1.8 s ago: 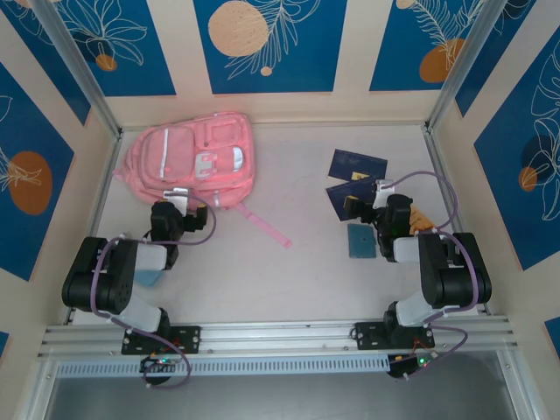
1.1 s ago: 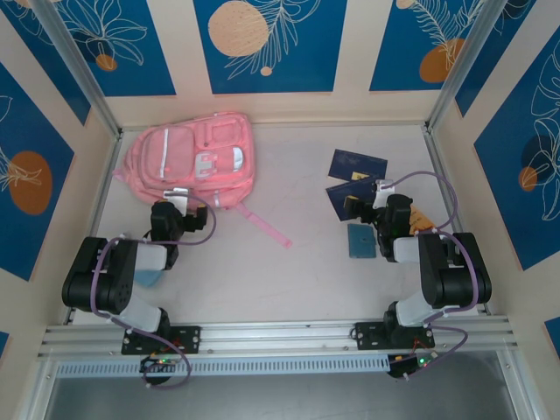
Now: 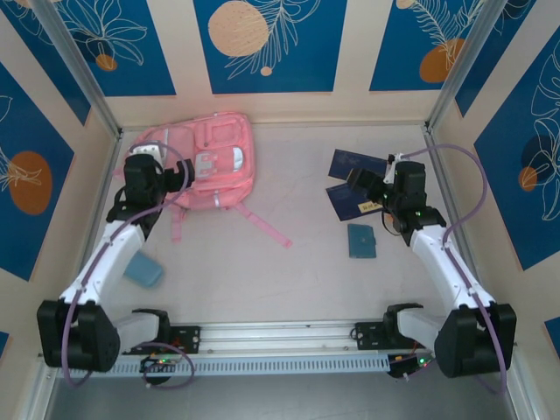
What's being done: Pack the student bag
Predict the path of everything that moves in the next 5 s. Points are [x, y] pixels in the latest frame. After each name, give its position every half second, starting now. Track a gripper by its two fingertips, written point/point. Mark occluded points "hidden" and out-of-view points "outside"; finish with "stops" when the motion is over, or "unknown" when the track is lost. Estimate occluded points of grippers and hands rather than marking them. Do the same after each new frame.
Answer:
pink backpack: [191, 163] [191, 163] [204, 165] [225, 169] [235, 172] [244, 178] [253, 186] stops
robot's left gripper: [152, 171]/[184, 164] [173, 188]/[200, 177] [187, 198]/[212, 188] [252, 207]/[277, 206] [197, 190]/[216, 186] [201, 210]/[217, 206] [230, 226]/[253, 228] [247, 212]/[265, 226] [252, 210]/[263, 223] [254, 208]/[256, 210] [244, 181]/[246, 182]
robot's right gripper: [355, 175]/[382, 185] [323, 195]/[347, 207] [312, 201]/[336, 212] [318, 198]/[343, 210] [293, 200]/[315, 209] [268, 194]/[288, 202] [310, 194]/[330, 204] [323, 203]/[343, 214] [325, 207]/[343, 217] [323, 209]/[342, 216] [303, 207]/[316, 207]

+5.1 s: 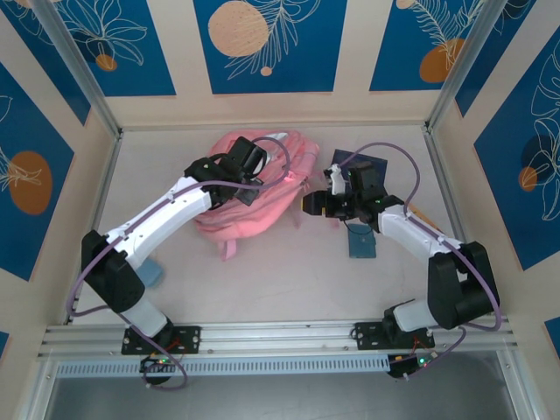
pink backpack: [256, 185] [256, 185] [256, 186] [256, 187] [256, 189] [256, 190] [263, 192] [269, 191] stops
robot's left gripper: [244, 182]/[246, 183] [244, 182]/[245, 183] [244, 182]/[245, 182] [244, 182]/[245, 182] [244, 182]/[245, 182] [248, 185]/[249, 186] [261, 184]/[274, 190] [259, 189]/[275, 202] [266, 202]/[274, 213] [267, 204]/[276, 218] [261, 209]/[267, 220]
robot's right gripper: [301, 204]/[313, 205] [297, 189]/[307, 191] [297, 193]/[304, 194] [298, 197]/[300, 197] [306, 200]/[308, 200] [293, 215]/[293, 215] [291, 233]/[291, 233] [315, 220]/[315, 220] stops

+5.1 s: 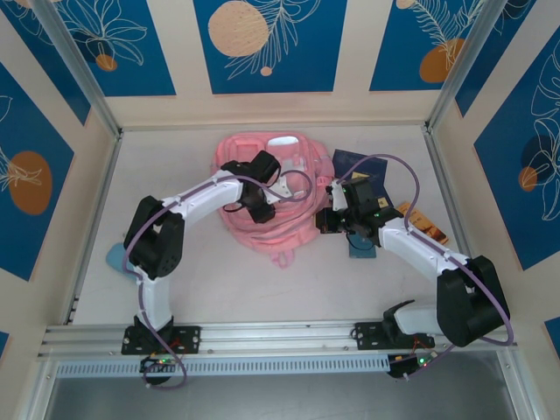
pink backpack: [271, 191] [274, 189] [275, 187] [273, 189] [271, 191] [269, 193] [262, 192] [257, 190] [256, 190] [258, 191] [263, 192]
robot's left gripper: [263, 211]/[266, 217] [268, 207]/[268, 207] [270, 198]/[270, 198] [267, 196]/[267, 196] [266, 198]/[266, 198] [253, 191]/[266, 196] [246, 231]/[264, 234] [250, 237]/[263, 238] [253, 237]/[257, 238] [244, 236]/[244, 236] [230, 230]/[230, 230]
robot's right gripper: [317, 220]/[317, 220] [300, 235]/[300, 234] [278, 238]/[278, 238] [298, 216]/[312, 221] [302, 206]/[311, 213] [300, 207]/[300, 207] [280, 197]/[280, 197] [277, 197]/[277, 197] [275, 198]/[276, 198] [283, 200]/[283, 200] [305, 200]/[309, 203]

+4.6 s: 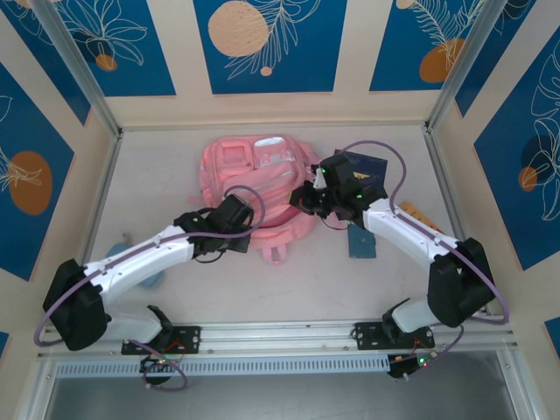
pink backpack: [259, 191] [264, 192] [269, 193] [270, 193] [270, 192] [273, 190] [273, 188] [263, 188] [246, 190] stops
robot's left gripper: [239, 235]/[239, 235] [234, 231]/[234, 231] [253, 239]/[253, 239] [253, 240]/[253, 240] [247, 239]/[247, 239] [228, 229]/[228, 229] [221, 212]/[221, 212] [203, 207]/[205, 207] [163, 213]/[176, 208] [164, 208]/[185, 199] [166, 211]/[190, 201]
robot's right gripper: [291, 200]/[291, 200] [303, 201]/[312, 207] [294, 216]/[307, 229] [291, 228]/[298, 235] [297, 226]/[297, 226] [310, 222]/[310, 222] [309, 220]/[309, 220] [285, 221]/[285, 221] [250, 227]/[253, 228] [294, 189]/[316, 197] [275, 189]/[298, 195]

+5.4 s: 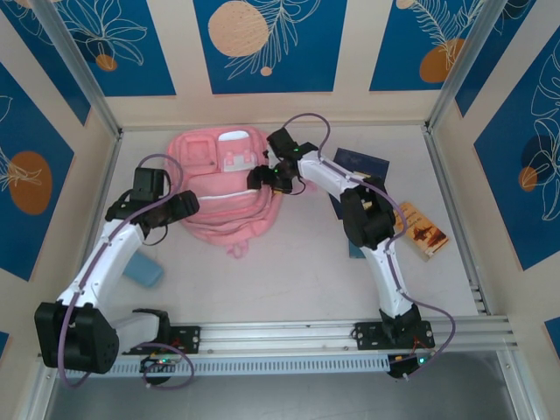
dark blue book with yellow label: [360, 198] [360, 198] [358, 199] [340, 216] [319, 236] [302, 253] [302, 253] [302, 253] [305, 252] stops
robot's left gripper: [167, 214]/[191, 204] [166, 215]/[196, 205] [171, 218]/[200, 208] [180, 218]/[208, 208] [206, 219]/[234, 214] [251, 229]/[272, 229] [273, 248]/[288, 249] [278, 253]/[291, 253] [281, 255]/[295, 255] [286, 253]/[298, 252] [297, 252]/[306, 249]
robot's right gripper: [251, 188]/[271, 190] [314, 179]/[335, 184] [324, 193]/[343, 198] [316, 208]/[334, 213] [281, 257]/[296, 256] [308, 240]/[323, 244] [323, 254]/[330, 257] [321, 254]/[328, 257] stops

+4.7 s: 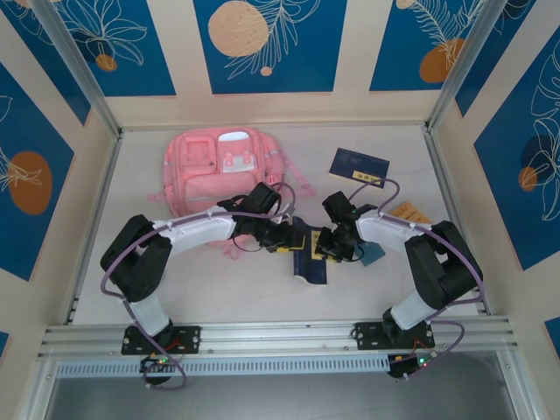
dark blue book with yellow label: [309, 250] [303, 245] [297, 236] [289, 210] [281, 184] [278, 175] [304, 192] [320, 200] [322, 201] stops
robot's left gripper: [293, 250]/[303, 248] [296, 252]/[304, 250] [285, 233]/[287, 232] [273, 177]/[274, 176] [276, 169]/[276, 168] [264, 185]/[269, 176] [221, 203]/[247, 201] [211, 201]/[234, 213] [225, 203]/[238, 215] [233, 204]/[235, 206] [235, 173]/[235, 174]
robot's right gripper: [320, 254]/[327, 257] [319, 253]/[325, 256] [311, 228]/[330, 239] [299, 191]/[305, 211] [295, 177]/[294, 194] [297, 183]/[297, 184] [321, 195]/[322, 197] [333, 202]/[334, 203] stops

